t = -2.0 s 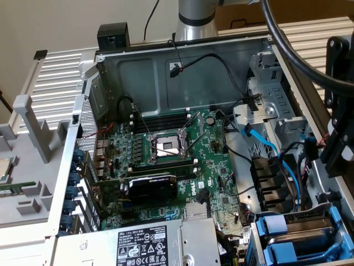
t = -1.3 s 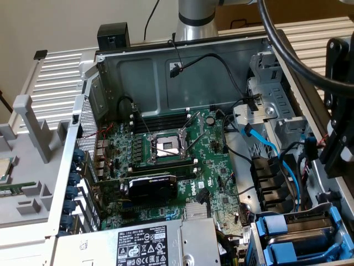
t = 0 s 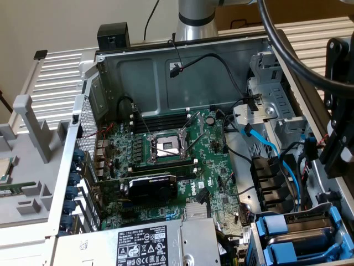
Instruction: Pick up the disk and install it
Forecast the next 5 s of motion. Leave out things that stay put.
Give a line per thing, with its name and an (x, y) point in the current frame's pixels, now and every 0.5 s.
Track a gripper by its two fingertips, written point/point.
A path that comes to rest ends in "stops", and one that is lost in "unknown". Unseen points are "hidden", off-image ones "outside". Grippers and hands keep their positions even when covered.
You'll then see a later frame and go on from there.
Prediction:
black robot gripper: (322, 165)/(330, 176) (322, 165)/(330, 176) (322, 166)/(329, 177) (320, 168)/(328, 179) (319, 169)/(326, 180) (317, 170)/(324, 181) (316, 173)/(323, 184) (314, 176)/(321, 187) (312, 179)/(319, 190) (310, 182)/(317, 193) (309, 185)/(316, 196)

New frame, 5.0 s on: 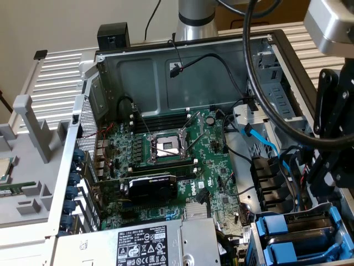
black robot gripper: (309, 185)/(316, 196) (309, 185)/(316, 196) (309, 185)/(316, 196) (309, 185)/(316, 196) (308, 186)/(315, 197) (308, 188)/(315, 199) (307, 191)/(314, 202) (306, 194)/(313, 205) (307, 197)/(314, 208) (307, 200)/(315, 211) (307, 202)/(314, 213)

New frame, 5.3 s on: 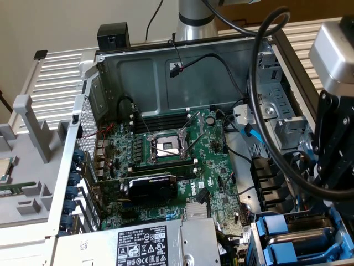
black robot gripper: (307, 203)/(314, 214) (305, 205)/(313, 216) (304, 206)/(311, 217) (303, 206)/(311, 218) (303, 207)/(310, 218) stops

